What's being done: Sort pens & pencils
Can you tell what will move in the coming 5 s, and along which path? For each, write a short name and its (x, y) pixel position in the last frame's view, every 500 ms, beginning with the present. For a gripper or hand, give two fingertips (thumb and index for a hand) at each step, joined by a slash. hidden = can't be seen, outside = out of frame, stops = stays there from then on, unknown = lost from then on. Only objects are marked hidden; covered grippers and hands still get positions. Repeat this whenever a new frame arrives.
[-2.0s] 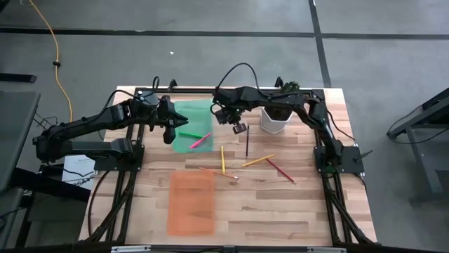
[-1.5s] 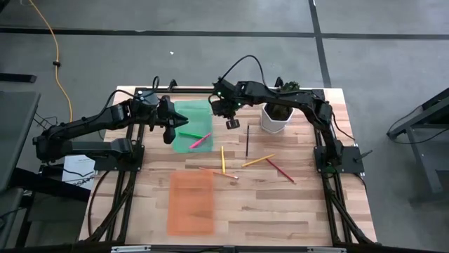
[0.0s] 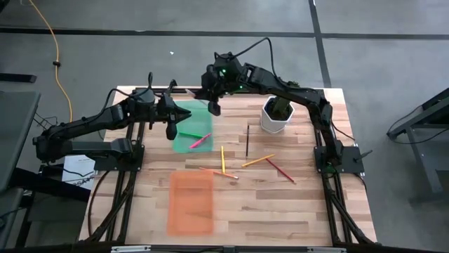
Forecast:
pale pink pen: (196, 97) (193, 97) (190, 98) (190, 98) (189, 99) (189, 100) (189, 99) (189, 100) (189, 100) (189, 105) (190, 112)
robot's left gripper: (191, 113)/(191, 115) (191, 103)/(192, 105) (192, 102)/(193, 104) (193, 102)/(194, 104) (194, 102)/(194, 104) (194, 102)/(194, 105) (194, 103)/(194, 104) (194, 103)/(194, 104) (194, 103)/(194, 104) (193, 108)/(193, 109) (190, 115)/(191, 116)
robot's right gripper: (195, 97)/(195, 96) (191, 96)/(191, 96) (189, 98)/(189, 97) (189, 99)/(189, 98) (189, 100)/(189, 99) (188, 99)/(188, 98) (188, 99)/(188, 99) (188, 101)/(188, 99) (189, 103)/(189, 99) (196, 107)/(195, 102) (199, 109)/(199, 105)

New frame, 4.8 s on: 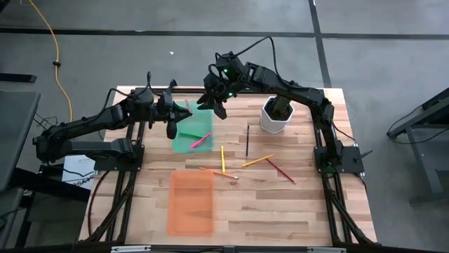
pale pink pen: (189, 109) (192, 117) (193, 122) (193, 123) (192, 122) (193, 125) (195, 131) (189, 131) hidden hidden hidden
robot's left gripper: (192, 113)/(192, 114) (193, 120)/(193, 122) (192, 125)/(192, 126) (191, 127)/(191, 129) (188, 125)/(188, 126) (188, 124)/(189, 125) (188, 123)/(189, 127) (192, 126)/(193, 131) (197, 132)/(196, 137) (196, 139)/(194, 144) (195, 147)/(193, 152)
robot's right gripper: (198, 108)/(198, 104) (200, 111)/(200, 106) (204, 114)/(203, 110) (206, 117)/(206, 112) (208, 117)/(206, 113) (208, 118)/(207, 113) (208, 118)/(207, 114) (212, 121)/(211, 116) (216, 129)/(214, 125) (216, 139)/(215, 135) (219, 146)/(218, 142)

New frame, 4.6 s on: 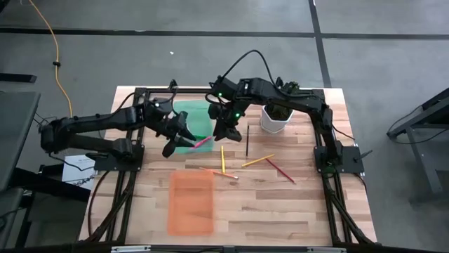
robot's left gripper: (196, 141)/(194, 146) (194, 146)/(193, 152) (189, 147)/(189, 152) (189, 147)/(189, 153) (190, 146)/(189, 152) (190, 144)/(189, 150) (190, 141)/(190, 146) (189, 139)/(189, 145) (187, 142)/(187, 147) stops
robot's right gripper: (216, 141)/(214, 137) (223, 147)/(222, 142) (224, 148)/(224, 145) (224, 135)/(224, 132) (225, 121)/(225, 117) (239, 126)/(239, 123) (242, 137)/(242, 134) (242, 140)/(243, 138) (236, 152)/(237, 149) (235, 153)/(237, 151) (235, 156)/(237, 154)

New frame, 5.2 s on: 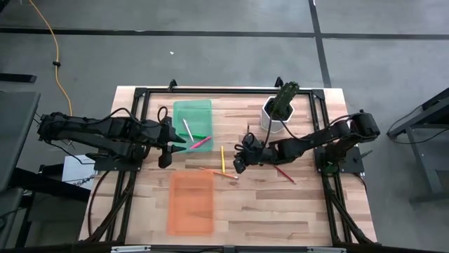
human hand: outside (443, 204)/(438, 207) (379, 98)/(373, 101) (371, 38)/(367, 43) (379, 12)/(375, 18) outside outside outside outside outside outside
robot's right gripper: (234, 156)/(237, 154) (235, 159)/(236, 158) (226, 155)/(228, 154) (219, 156)/(221, 155) (221, 158)/(223, 157) (221, 159)/(223, 159) (218, 160)/(222, 159) (222, 165)/(226, 164) (222, 165)/(227, 164) (223, 167)/(227, 166) (227, 167)/(231, 165)

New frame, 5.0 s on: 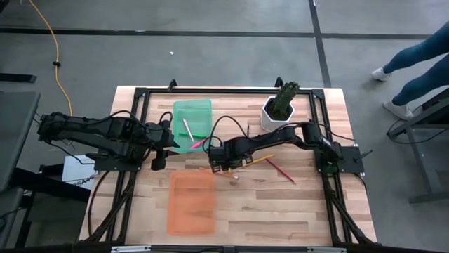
robot's right gripper: (227, 167)/(231, 165) (227, 166)/(231, 165) (228, 166)/(230, 166) (227, 165)/(230, 165) (226, 165)/(229, 165) (225, 164)/(227, 163) (225, 166)/(227, 165) (225, 169)/(228, 169) (224, 165)/(226, 165) (223, 160)/(225, 159) (223, 160)/(224, 159)

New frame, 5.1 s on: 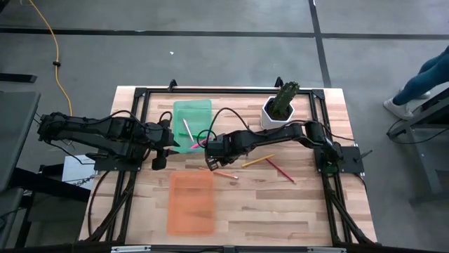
yellow pen: hidden hidden hidden hidden hidden (203, 107) (196, 100) (192, 97) stops
robot's left gripper: (179, 147)/(179, 153) (179, 147)/(179, 153) (183, 148)/(182, 154) (191, 146)/(190, 152) (194, 135)/(194, 141) (196, 115)/(196, 120) (190, 99)/(189, 103) (193, 99)/(192, 103) (194, 96)/(192, 101) stops
robot's right gripper: (223, 160)/(224, 159) (222, 154)/(223, 154) (220, 151)/(221, 150) (220, 142)/(221, 141) (216, 128)/(217, 128) (213, 115)/(214, 114) (207, 108)/(208, 107) (203, 106)/(204, 105) stops

